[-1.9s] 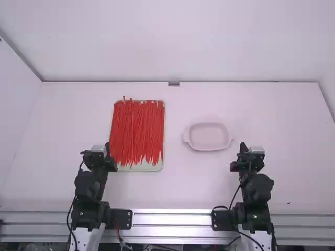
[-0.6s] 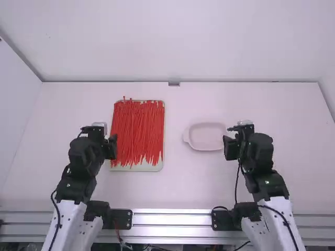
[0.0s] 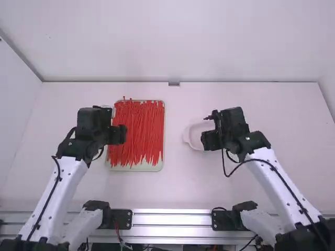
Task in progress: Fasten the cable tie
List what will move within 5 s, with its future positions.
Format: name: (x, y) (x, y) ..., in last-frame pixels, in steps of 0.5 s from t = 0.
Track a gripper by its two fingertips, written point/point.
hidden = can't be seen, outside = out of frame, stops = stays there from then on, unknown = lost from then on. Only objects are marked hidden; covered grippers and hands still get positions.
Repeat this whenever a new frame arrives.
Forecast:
robot's left gripper: (109, 129)/(127, 129) (113, 125)/(134, 125) (114, 117)/(136, 117) (117, 105)/(138, 105) (124, 100)/(139, 99) (128, 105)/(134, 105) (129, 106)/(132, 105) (131, 110)/(134, 110) (132, 111)/(133, 111) (132, 105)/(133, 105) (131, 107)/(133, 107)
robot's right gripper: (201, 138)/(219, 135) (201, 142)/(221, 140) (194, 137)/(214, 133) (193, 132)/(214, 128) (193, 132)/(214, 129) (194, 134)/(215, 131) stops

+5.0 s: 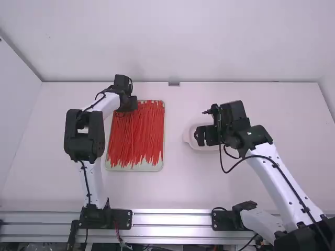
red cable tie: (132, 132) (132, 132) (132, 132) (131, 131) (130, 127) (131, 123) (138, 125) (145, 128) (159, 126) (171, 122) (176, 122)
robot's left gripper: (131, 107)/(133, 107) (131, 104)/(134, 104) (131, 110)/(134, 109) (132, 109)/(132, 109) (127, 92)/(128, 92) (125, 77)/(125, 77) (125, 98)/(126, 98) (143, 97)/(143, 97) (165, 91)/(166, 91) (174, 85)/(174, 86) (176, 85)/(176, 85)
robot's right gripper: (195, 134)/(216, 131) (195, 134)/(216, 131) (195, 134)/(216, 131) (195, 134)/(216, 131) (195, 134)/(216, 131) (195, 134)/(216, 131) (189, 133)/(209, 129) (178, 127)/(194, 119) (166, 120)/(182, 111) (165, 116)/(179, 110) (173, 112)/(173, 112)

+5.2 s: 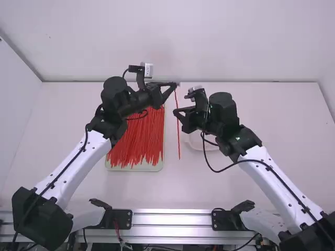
red cable tie: (177, 121) (189, 114) (196, 109) (194, 110) (183, 112) (183, 108) (177, 106) (172, 105) (168, 106) (171, 118) (167, 125)
robot's left gripper: (176, 84)/(176, 85) (153, 70)/(164, 74) (158, 69)/(162, 88) (178, 78)/(175, 103) (183, 86)/(182, 98) (186, 90)/(185, 96) (185, 89)/(185, 89) (175, 79)/(175, 79) (167, 79)/(167, 79) (169, 86)/(169, 86) (170, 91)/(170, 91)
robot's right gripper: (174, 111)/(174, 111) (184, 107)/(184, 107) (194, 99)/(194, 99) (188, 107)/(188, 107) (176, 111)/(176, 111) (180, 105)/(180, 105) (180, 105)/(180, 105) (179, 116)/(186, 94) (183, 124)/(191, 101) (181, 128)/(185, 101) (177, 127)/(176, 102)

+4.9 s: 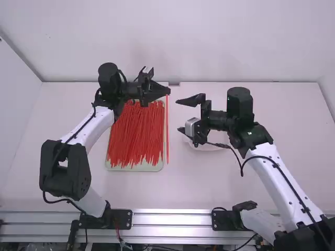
red cable tie: (167, 125) (168, 123) (171, 122) (173, 120) (175, 117) (174, 113) (171, 106) (170, 102) stops
robot's left gripper: (170, 91)/(170, 91) (170, 90)/(170, 90) (170, 88)/(170, 88) (173, 88)/(173, 88) (173, 87)/(173, 87) (173, 92)/(173, 92) (173, 94)/(173, 94) (173, 92)/(173, 92) (173, 89)/(173, 89) (173, 83)/(173, 83) (174, 86)/(174, 88)
robot's right gripper: (178, 129)/(177, 103) (176, 131)/(175, 107) (174, 141)/(172, 128) (176, 139)/(175, 131) (176, 134)/(176, 134) (175, 130)/(175, 130) (165, 114)/(165, 114) (177, 103)/(177, 103) (181, 99)/(181, 99) (171, 107)/(171, 107) (171, 107)/(171, 107)

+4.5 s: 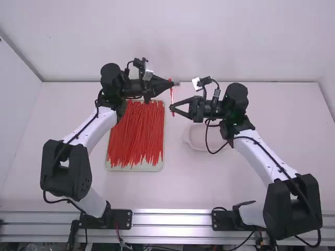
red cable tie: (172, 99) (172, 101) (171, 103) (171, 105) (171, 106) (171, 106) (172, 106) (172, 105) (176, 111) (176, 112) (178, 115)
robot's left gripper: (173, 83)/(173, 83) (174, 86)/(174, 88) (174, 87)/(174, 87) (174, 92)/(174, 92) (174, 92)/(174, 92) (173, 97)/(173, 97) (176, 98)/(176, 98) (176, 97)/(176, 97) (180, 104)/(180, 104) (181, 105)/(181, 105) (184, 107)/(184, 107)
robot's right gripper: (171, 107)/(171, 107) (171, 107)/(171, 107) (169, 108)/(169, 108) (168, 108)/(168, 108) (168, 105)/(168, 105) (168, 103)/(168, 103) (170, 100)/(170, 100) (174, 100)/(175, 101) (179, 96)/(180, 98) stops

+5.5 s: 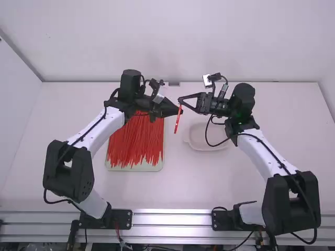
red cable tie: (178, 118) (178, 121) (177, 125) (177, 128) (179, 125) (181, 112) (182, 92) (183, 89) (188, 87) (196, 84) (202, 82)
robot's left gripper: (183, 112)/(183, 112) (181, 120)/(181, 120) (178, 133)/(178, 133) (175, 144)/(175, 144) (176, 144)/(176, 144) (180, 129)/(180, 129) (182, 110)/(182, 110) (183, 109)/(183, 109) (183, 109)/(183, 109) (184, 97)/(182, 116) (183, 97)/(184, 110)
robot's right gripper: (179, 99)/(179, 99) (179, 100)/(179, 100) (179, 101)/(179, 101) (183, 99)/(183, 99) (185, 97)/(185, 97) (195, 90)/(196, 93) (192, 93)/(193, 96) (180, 96)/(182, 98) (178, 97)/(179, 98) (179, 99)/(179, 99) (201, 94)/(201, 94)

